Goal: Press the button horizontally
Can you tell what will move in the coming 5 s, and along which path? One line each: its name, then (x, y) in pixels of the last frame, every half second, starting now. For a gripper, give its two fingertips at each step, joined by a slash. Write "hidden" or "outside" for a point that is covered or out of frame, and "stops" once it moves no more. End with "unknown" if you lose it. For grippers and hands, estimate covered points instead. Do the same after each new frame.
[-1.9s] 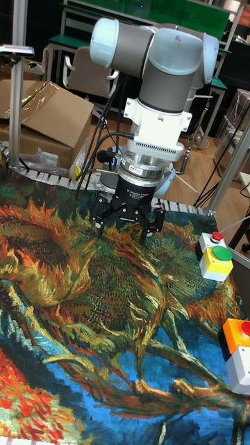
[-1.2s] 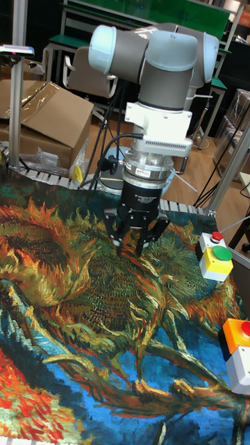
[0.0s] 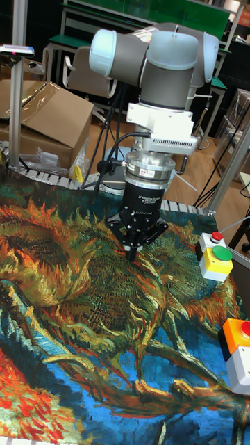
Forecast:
black two-finger gripper: (129, 260)/(133, 261) (95, 254)/(103, 256) (81, 255)/(92, 257) (71, 256)/(85, 259) (46, 253)/(66, 258) (21, 255)/(43, 260) (10, 258)/(33, 264) (2, 262)/(26, 267) (0, 256)/(15, 263) (0, 253)/(8, 261) (0, 251)/(5, 261)

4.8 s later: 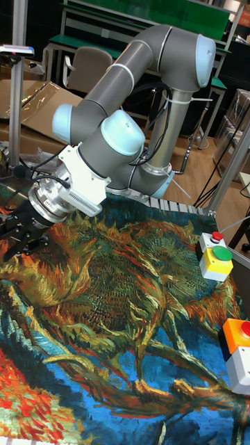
black two-finger gripper: (0, 251)/(5, 261) outside outside outside outside outside outside (0, 269)/(1, 280) (0, 271)/(2, 282) (0, 268)/(0, 279) (0, 267)/(0, 277)

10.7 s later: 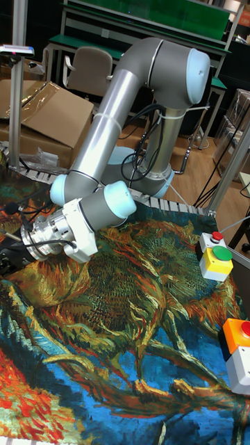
black two-finger gripper: outside outside outside outside outside outside outside outside (4, 281)/(5, 286) (27, 280)/(28, 283) (49, 278)/(51, 280)

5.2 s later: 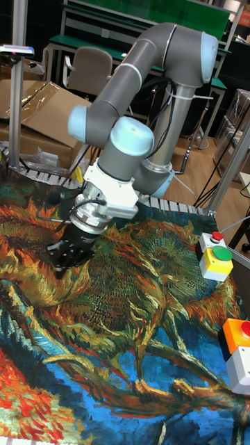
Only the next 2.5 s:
black two-finger gripper: (57, 277)/(60, 278) (72, 277)/(75, 278) (86, 277)/(89, 277) (98, 275)/(102, 275) (105, 265)/(108, 265) (111, 257)/(114, 257)

